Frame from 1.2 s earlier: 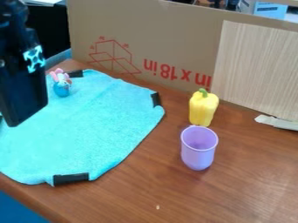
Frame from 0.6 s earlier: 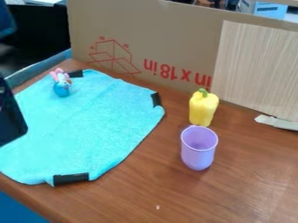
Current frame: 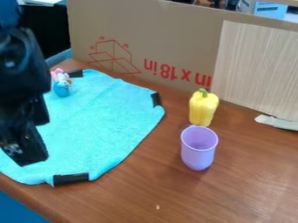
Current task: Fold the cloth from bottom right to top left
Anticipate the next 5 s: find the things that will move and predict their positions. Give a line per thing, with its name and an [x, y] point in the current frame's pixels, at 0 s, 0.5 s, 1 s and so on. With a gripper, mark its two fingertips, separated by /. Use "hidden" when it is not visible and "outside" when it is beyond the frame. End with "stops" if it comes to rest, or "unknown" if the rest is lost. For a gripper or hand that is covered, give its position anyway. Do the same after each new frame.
turquoise cloth: [74, 126] [74, 126] [74, 126] [74, 126] [74, 124] [74, 118] [74, 112] [74, 106] [74, 101] [76, 93] [74, 88]
black robot gripper: [27, 163]/[41, 156] [41, 166]/[49, 157] [44, 176]/[48, 165] [56, 190]/[56, 176] [68, 185]/[67, 176] [61, 163]/[62, 155] [59, 138]/[61, 132] [63, 110]/[66, 104] [67, 81]/[71, 77] [67, 71]/[72, 67] [66, 65]/[70, 61]

